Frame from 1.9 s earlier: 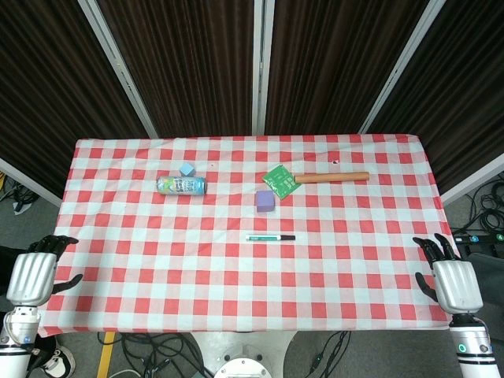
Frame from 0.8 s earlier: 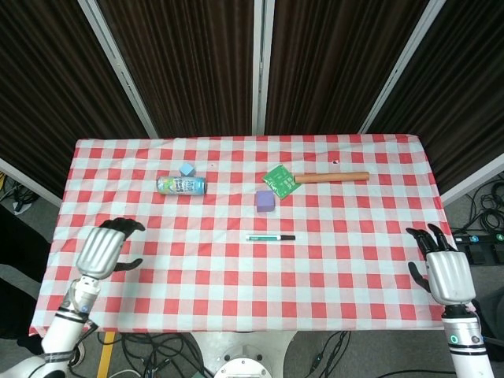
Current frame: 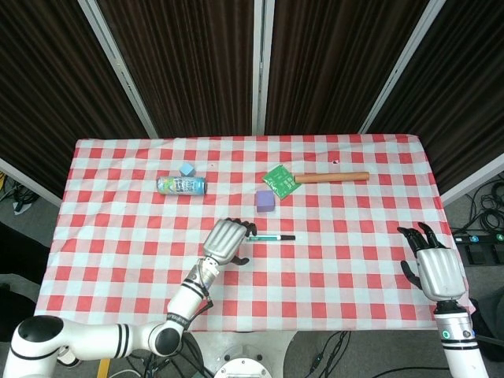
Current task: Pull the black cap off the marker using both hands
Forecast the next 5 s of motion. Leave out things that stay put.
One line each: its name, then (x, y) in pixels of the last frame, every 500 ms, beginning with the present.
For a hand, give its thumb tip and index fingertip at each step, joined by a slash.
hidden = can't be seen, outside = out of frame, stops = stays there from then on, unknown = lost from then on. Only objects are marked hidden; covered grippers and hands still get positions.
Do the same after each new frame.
green and white marker: (265, 238) (265, 238) (265, 238) (265, 238) (265, 238) (265, 237) (266, 234) (268, 226) (267, 225) (266, 227) (267, 229)
black marker cap: (288, 238) (288, 238) (288, 238) (288, 238) (288, 238) (287, 239) (289, 233) (292, 224) (291, 222) (291, 224) (291, 227)
left hand: (248, 260)/(254, 235) (255, 256)/(258, 236) (256, 248)/(261, 231) (253, 244)/(257, 232) (253, 242)/(256, 232) (252, 242)/(254, 232) (254, 239)/(256, 230) (256, 232)/(256, 223) (254, 231)/(253, 222) (253, 234)/(252, 224) (254, 236)/(253, 227)
right hand: (402, 261)/(398, 228) (405, 261)/(400, 229) (407, 261)/(403, 228) (409, 261)/(405, 228) (409, 261)/(405, 228) (411, 261)/(407, 228) (410, 260)/(406, 228) (373, 243)/(368, 226) (326, 231)/(319, 220) (302, 230)/(293, 217) (295, 230)/(288, 219)

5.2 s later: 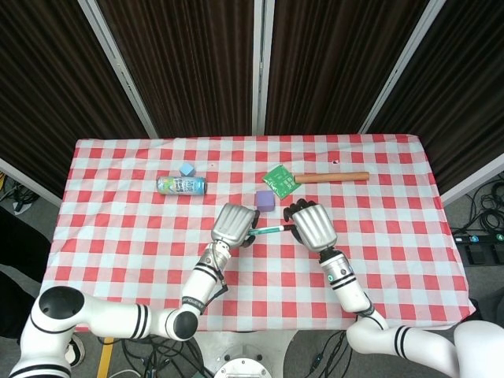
green and white marker: (268, 230) (267, 231) (266, 233) (266, 235) (267, 237) (265, 237) (257, 232) (250, 240) stops
black marker cap: (291, 228) (291, 228) (290, 230) (290, 233) (291, 235) (292, 235) (302, 233) (319, 236) (310, 241) (297, 228) (295, 227)
left hand: (254, 236)/(254, 228) (253, 237)/(253, 228) (253, 238)/(252, 230) (253, 240)/(252, 232) (254, 243)/(254, 234) (251, 243)/(251, 234) (243, 239)/(243, 229) (238, 246)/(237, 238) (238, 246)/(236, 238) (237, 246)/(236, 237) (234, 243)/(235, 232)
right hand: (292, 229)/(287, 220) (290, 232)/(286, 224) (288, 233)/(286, 226) (288, 235)/(286, 229) (288, 237)/(286, 232) (291, 237)/(289, 231) (301, 235)/(299, 230) (318, 239)/(317, 233) (315, 243)/(311, 235) (332, 232)/(330, 222) (348, 225)/(347, 213)

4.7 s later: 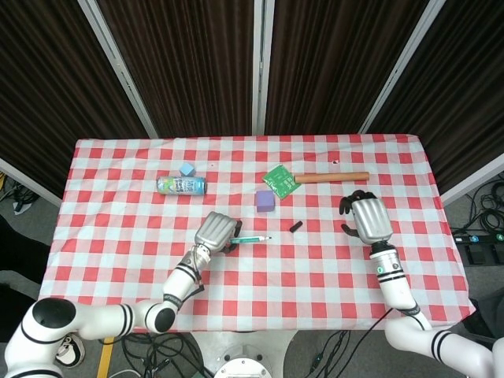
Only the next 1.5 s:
left hand: (237, 245)/(235, 237) (232, 242)/(234, 229) (186, 228)/(189, 207) (116, 263)/(114, 236)
right hand: (343, 225)/(341, 213) (352, 225)/(352, 213) (372, 243)/(369, 221) (407, 281)/(406, 244)

